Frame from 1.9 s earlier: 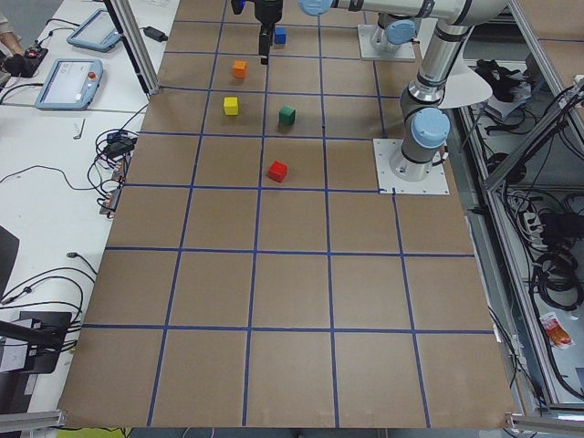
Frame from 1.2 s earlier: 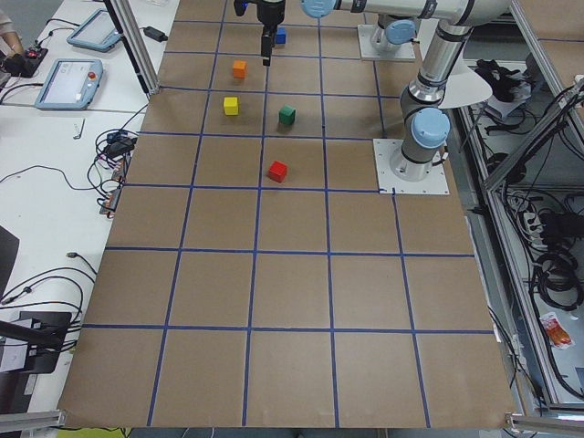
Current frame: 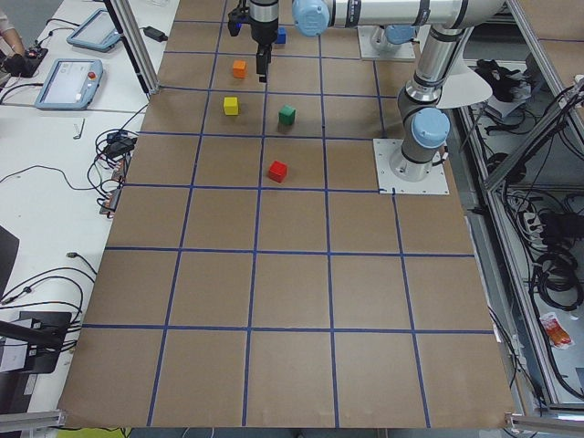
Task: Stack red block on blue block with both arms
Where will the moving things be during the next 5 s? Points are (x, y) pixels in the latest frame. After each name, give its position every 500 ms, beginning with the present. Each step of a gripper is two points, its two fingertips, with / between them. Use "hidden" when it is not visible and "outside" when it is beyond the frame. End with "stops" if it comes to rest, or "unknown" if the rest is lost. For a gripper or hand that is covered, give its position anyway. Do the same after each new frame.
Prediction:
red block: (277, 172) (277, 172) (277, 172) (277, 171) (274, 157) (271, 142) (267, 127) (268, 114) (269, 100) (270, 88) (267, 88)
robot's left gripper: (263, 83)/(268, 65) (263, 133)/(270, 115) (270, 161)/(281, 143) (272, 176)/(283, 158) (272, 181)/(282, 166) (268, 170)/(274, 161) (262, 132)/(267, 123) (259, 97)/(261, 88) (265, 92)/(266, 83) (269, 95)/(270, 86) (263, 91)/(265, 77)

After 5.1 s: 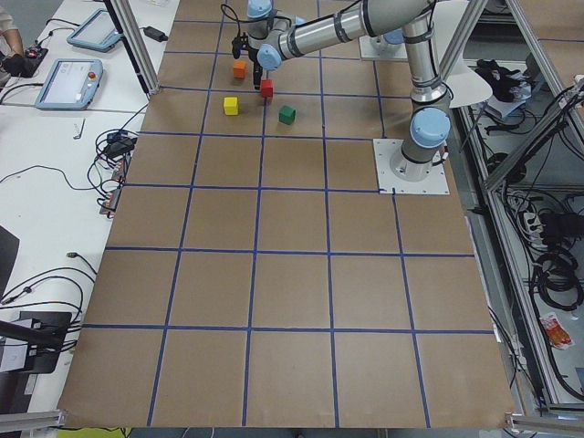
red block: (266, 88) (266, 88) (266, 88) (266, 88) (266, 88) (266, 88) (266, 88) (266, 88) (264, 84) (261, 79) (257, 49)
robot's left gripper: (259, 89)/(260, 73) (251, 77)/(258, 60) (269, 65)/(277, 48) stops
robot's right gripper: outside outside (263, 3)/outside (253, 35)/(254, 21) (252, 64)/(252, 52) (257, 80)/(257, 68) (263, 89)/(263, 77) (268, 94)/(267, 82) (271, 95)/(270, 85) (267, 88)/(266, 81) (262, 58)/(263, 50)

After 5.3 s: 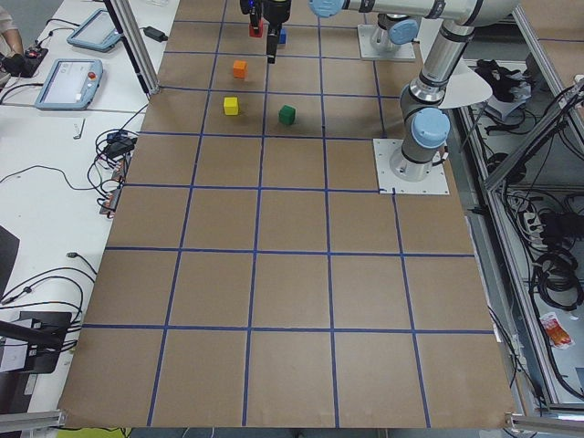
red block: (255, 29) (266, 20) hidden hidden hidden (278, 26) stops
robot's right gripper: (260, 37)/(262, 30) (272, 22)/(273, 16) (279, 23)/(278, 17) (283, 24)/(281, 18) (284, 26)/(283, 20) (284, 28)/(282, 22) (283, 29)/(282, 24) (283, 30)/(282, 25) (284, 30)/(282, 22) (281, 19)/(280, 10) outside

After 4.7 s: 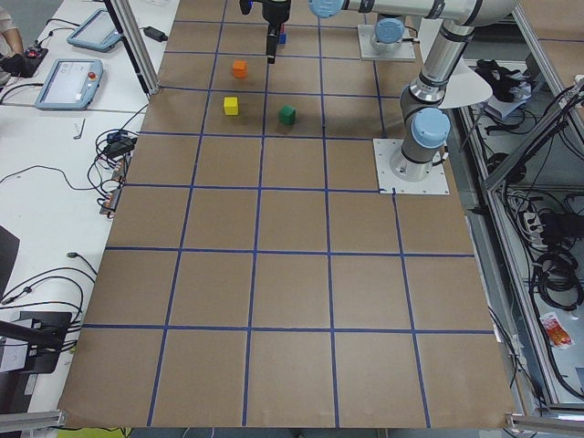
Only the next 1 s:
robot's right gripper: (281, 9)/outside outside outside

